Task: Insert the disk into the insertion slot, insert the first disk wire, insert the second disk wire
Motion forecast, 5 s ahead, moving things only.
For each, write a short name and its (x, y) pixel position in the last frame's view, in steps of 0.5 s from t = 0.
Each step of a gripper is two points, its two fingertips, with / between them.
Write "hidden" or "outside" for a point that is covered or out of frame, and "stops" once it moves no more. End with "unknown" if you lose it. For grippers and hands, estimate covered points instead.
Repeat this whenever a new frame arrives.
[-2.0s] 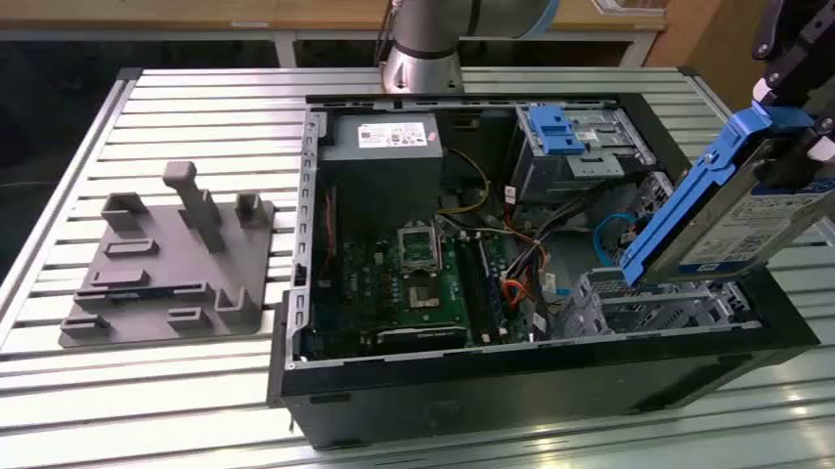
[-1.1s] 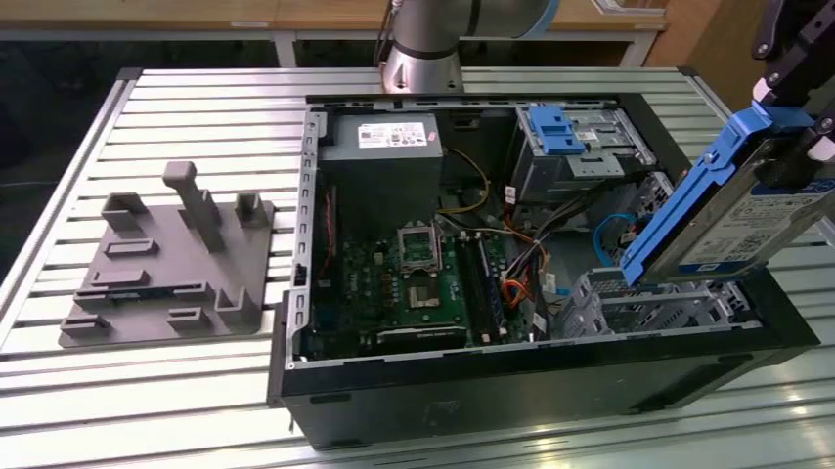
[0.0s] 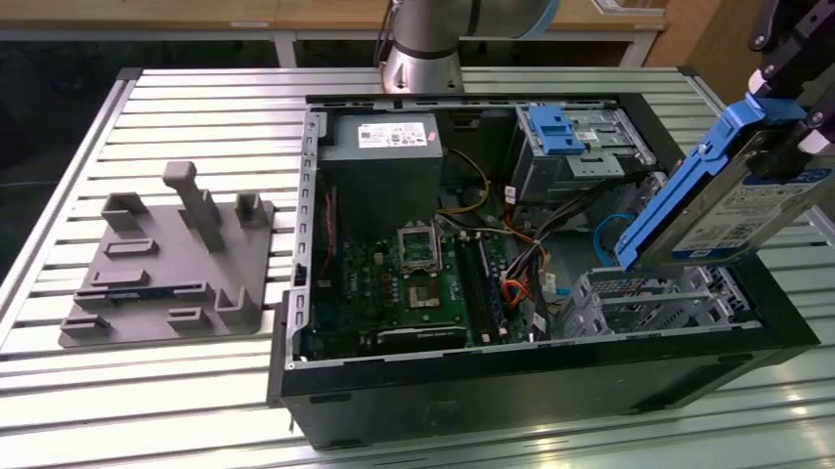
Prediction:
gripper: (735, 135)/(760, 166) (731, 128)/(754, 159) (731, 128)/(754, 159) (735, 129)/(758, 160) (735, 131)/(757, 162) (729, 137)/(751, 168) (726, 141)/(748, 171) (725, 142)/(747, 173) (724, 142)/(746, 173) stops

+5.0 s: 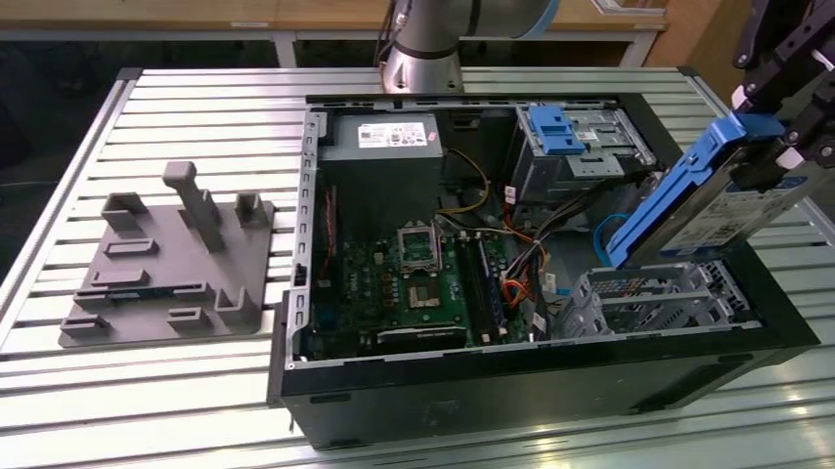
hard disk in blue caddy: (724, 194) (722, 196) (721, 198) (719, 200) (717, 202) (716, 204) (715, 206) stops
gripper: (720, 147)/(742, 177) (717, 149)/(739, 180) (715, 153)/(737, 183) (713, 155)/(734, 186) (711, 158)/(732, 188) (710, 160)/(731, 190) (709, 162)/(729, 192) (708, 164)/(728, 194) stops

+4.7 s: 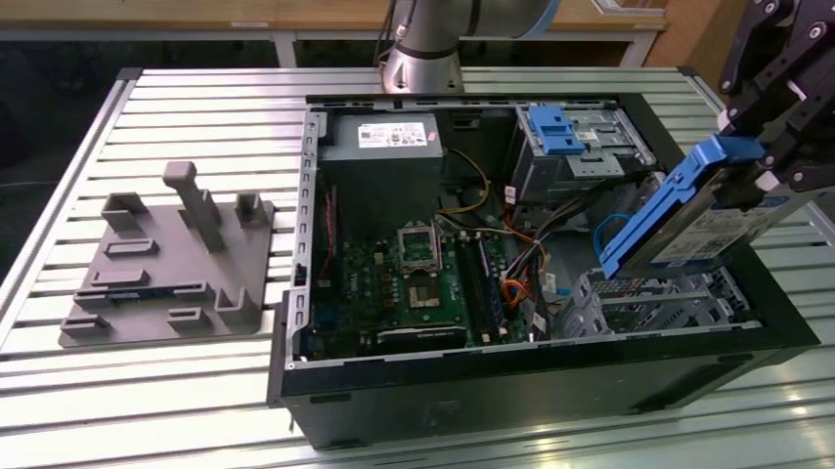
hard disk in blue caddy: (712, 210) (712, 211) (711, 211) (710, 212) (708, 214) (707, 215) (705, 217) (703, 219) (702, 221) stops
gripper: (706, 167)/(726, 197) (705, 168)/(724, 198) (705, 169)/(724, 199) (704, 170)/(723, 200) (702, 172)/(721, 203) (700, 175)/(719, 205) (698, 175)/(716, 205) (696, 178)/(714, 207) (695, 181)/(713, 210) stops

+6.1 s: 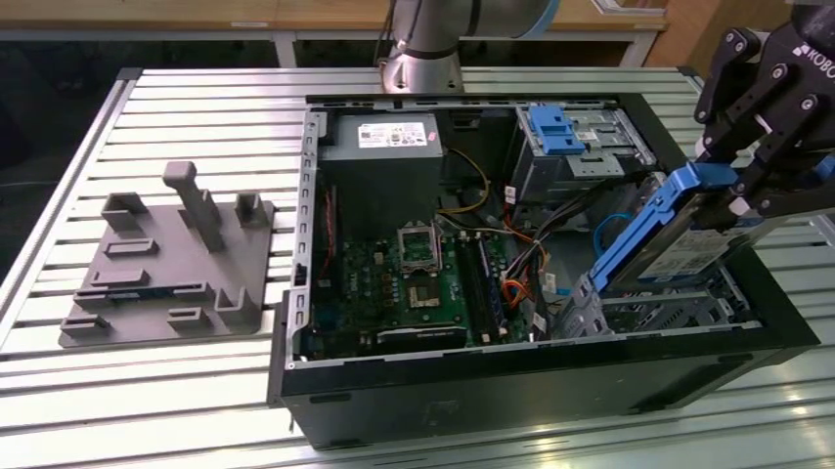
hard disk in blue caddy: (694, 231) (694, 231) (695, 230) (695, 231) (694, 233) (690, 237) (685, 243) (678, 250) (673, 257) (667, 263) (661, 270)
gripper: (688, 192)/(705, 222) (687, 193)/(704, 222) (689, 189)/(707, 219) (688, 192)/(706, 222) (685, 195)/(703, 224) (682, 196)/(700, 225) (679, 201)/(696, 229) (674, 207)/(690, 236) (668, 215)/(684, 243) (663, 223)/(678, 251) (657, 230)/(672, 258)

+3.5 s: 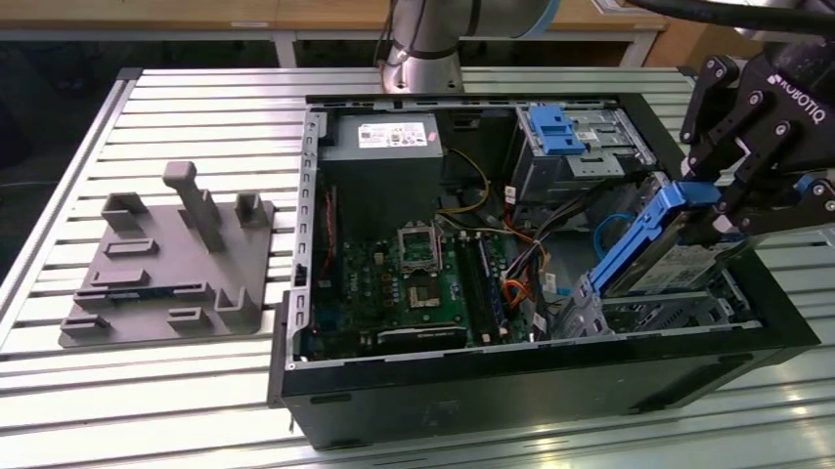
hard disk in blue caddy: (678, 250) (673, 257) (667, 263) (661, 270) (640, 293) (623, 311) (613, 320) stops
gripper: (674, 207)/(690, 236) (668, 215)/(684, 243) (663, 223)/(678, 251) (657, 230)/(672, 258) (653, 234)/(668, 263) (650, 224)/(675, 272) (650, 224)/(675, 272) (650, 224)/(675, 272) (650, 224)/(675, 272) (653, 227)/(679, 275) (661, 230)/(687, 277)

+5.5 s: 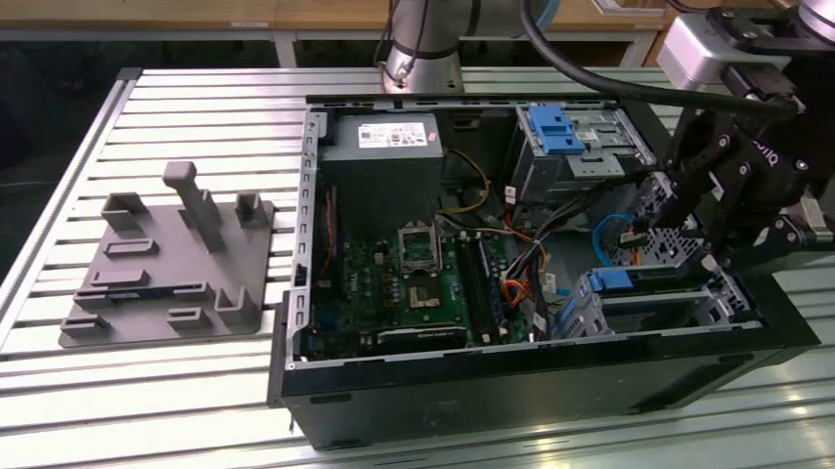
gripper: (662, 228)/(686, 275) (654, 216)/(677, 259) (644, 198)/(665, 238) (647, 204)/(672, 241) (656, 211)/(683, 246) (662, 203)/(690, 236) (668, 205)/(698, 236) (668, 202)/(699, 229) (663, 191)/(692, 216) (663, 190)/(692, 212) (666, 197)/(689, 215)

